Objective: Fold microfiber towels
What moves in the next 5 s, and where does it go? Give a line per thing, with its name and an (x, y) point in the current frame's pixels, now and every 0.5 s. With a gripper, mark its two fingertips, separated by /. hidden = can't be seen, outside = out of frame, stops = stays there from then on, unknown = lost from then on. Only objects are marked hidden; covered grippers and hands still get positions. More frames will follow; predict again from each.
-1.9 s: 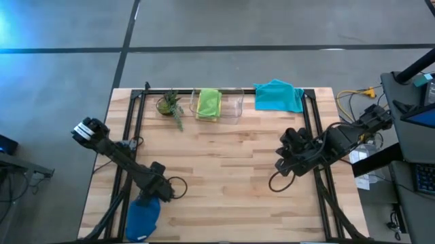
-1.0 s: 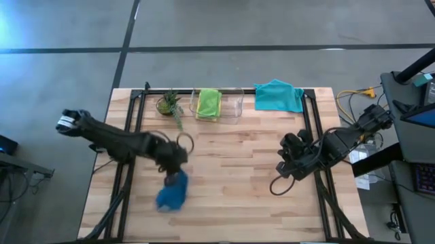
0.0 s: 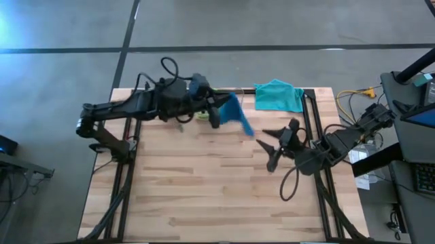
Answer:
blue microfiber towel: (233, 113) (242, 104) (236, 102) (249, 102) (238, 109) (232, 111) (226, 112) (228, 112) (228, 114) (241, 129) (235, 144)
robot's left gripper: (232, 94)/(232, 94) (242, 87)/(242, 87) (242, 74)/(242, 74) (244, 75)/(244, 75) (239, 84)/(239, 84) (231, 81)/(231, 81) (231, 87)/(231, 87) (227, 87)/(227, 87) (226, 85)/(226, 85) (217, 106)/(217, 106) (206, 130)/(206, 130)
robot's right gripper: (257, 139)/(262, 131) (252, 127)/(261, 114) (246, 117)/(257, 103) (234, 106)/(246, 95) (244, 95)/(255, 86) (237, 107)/(246, 98) (232, 114)/(238, 105) (237, 121)/(241, 115) (249, 122)/(250, 120) (265, 117)/(265, 117) (268, 135)/(268, 135)

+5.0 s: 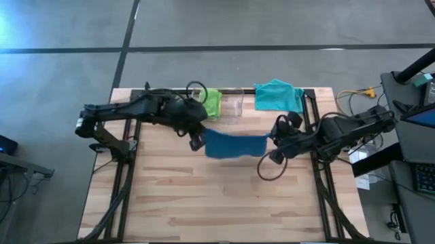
blue microfiber towel: (235, 144) (236, 128) (236, 137) (236, 153) (235, 168) stops
robot's left gripper: (206, 130)/(206, 130) (202, 115)/(202, 115) (203, 167)/(203, 167) (206, 184)/(206, 184) (208, 168)/(208, 168) (208, 161)/(208, 161) (202, 149)/(206, 154) (203, 167)/(205, 172) (203, 160)/(207, 164) (205, 153)/(209, 156) (207, 159)/(210, 163)
robot's right gripper: (268, 135)/(268, 135) (267, 123)/(267, 123) (266, 166)/(266, 166) (266, 187)/(266, 187) (264, 170)/(264, 170) (262, 160)/(262, 160) (261, 154)/(264, 149) (248, 177)/(250, 171) (237, 174)/(240, 170) stops

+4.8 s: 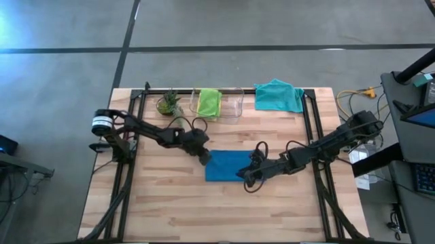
blue microfiber towel: (236, 166) (234, 167) (234, 167) (236, 163) (239, 160) (242, 161) stops
robot's left gripper: (206, 156)/(210, 159) (207, 164)/(209, 166) (207, 165)/(207, 165) (212, 163)/(212, 163) (231, 152)/(231, 152) (245, 157)/(245, 157) (249, 152)/(249, 152) (247, 146)/(251, 147) (227, 150)/(231, 152) (197, 160)/(200, 164) (189, 161)/(192, 164)
robot's right gripper: (236, 174)/(238, 171) (236, 174)/(238, 171) (236, 173)/(239, 170) (234, 166)/(237, 163) (255, 157)/(258, 153) (271, 162)/(274, 159) (269, 171)/(271, 168) (269, 173)/(271, 169) (253, 169)/(254, 164) (235, 155)/(233, 151) (229, 152)/(227, 148)

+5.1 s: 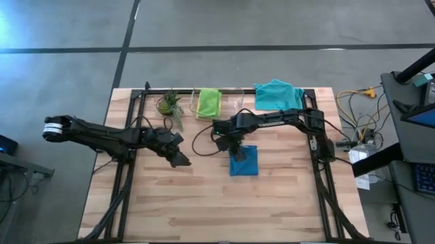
robot's left gripper: (188, 161)/(191, 165) (188, 163)/(190, 166) (189, 162)/(191, 165) (193, 161)/(195, 165) (205, 161)/(207, 164) (228, 148)/(232, 154) (233, 147)/(236, 152) (232, 146)/(232, 147) (228, 142)/(229, 143) (215, 142)/(215, 143) (221, 164)/(221, 165)
robot's right gripper: (230, 153)/(228, 149) (232, 152)/(232, 152) (241, 160)/(241, 160) (255, 170)/(255, 170) (260, 171)/(260, 169) (264, 168)/(266, 165) (263, 172)/(264, 169) (258, 169)/(259, 166) (249, 162)/(251, 159) (253, 163)/(254, 160) (254, 169)/(254, 164)

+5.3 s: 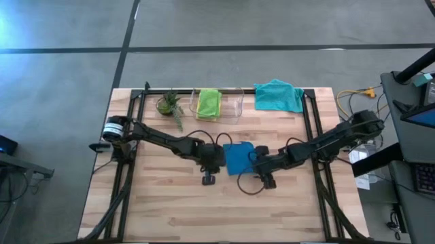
blue microfiber towel: (239, 158) (239, 158) (242, 171) (244, 181) (243, 182) (243, 182) (244, 182) (246, 181) (247, 177) (247, 171) (248, 171)
robot's left gripper: (219, 171)/(219, 172) (219, 174)/(219, 175) (220, 174)/(220, 175) (225, 173)/(225, 174) (235, 185)/(235, 185) (232, 186)/(232, 186) (228, 187)/(228, 187) (222, 185)/(222, 185) (226, 185)/(226, 185) (233, 182)/(233, 182) (237, 174)/(236, 183)
robot's right gripper: (254, 176)/(253, 167) (252, 174)/(251, 167) (256, 185)/(256, 185) (255, 195)/(255, 195) (254, 195)/(254, 195) (253, 193)/(253, 193) (254, 191)/(254, 191) (256, 187)/(256, 187) (256, 179)/(256, 179) (256, 172)/(256, 172) (257, 173)/(257, 173)

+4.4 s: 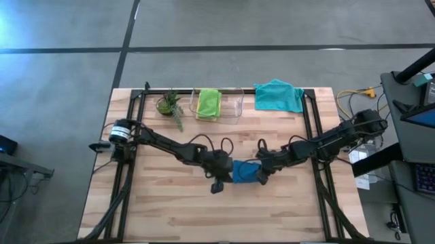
blue microfiber towel: (247, 171) (248, 171) (248, 171) (249, 170) (249, 172) (248, 172) (249, 169) (256, 164) (255, 162) (246, 172) (245, 174)
robot's left gripper: (232, 182)/(232, 182) (236, 175)/(235, 183) (237, 172)/(237, 184) (237, 172)/(238, 176) (233, 181)/(233, 181) (232, 176)/(232, 176) (236, 163)/(236, 163) (246, 159)/(246, 159) (242, 160)/(242, 160) (230, 172)/(230, 172) (230, 175)/(230, 175)
robot's right gripper: (256, 173)/(256, 172) (257, 173)/(257, 173) (257, 172)/(257, 172) (257, 172)/(257, 172) (258, 177)/(258, 177) (258, 177)/(258, 177) (259, 173)/(259, 173) (266, 168)/(266, 168) (262, 170)/(262, 170) (256, 180)/(257, 178) (253, 180)/(254, 178)

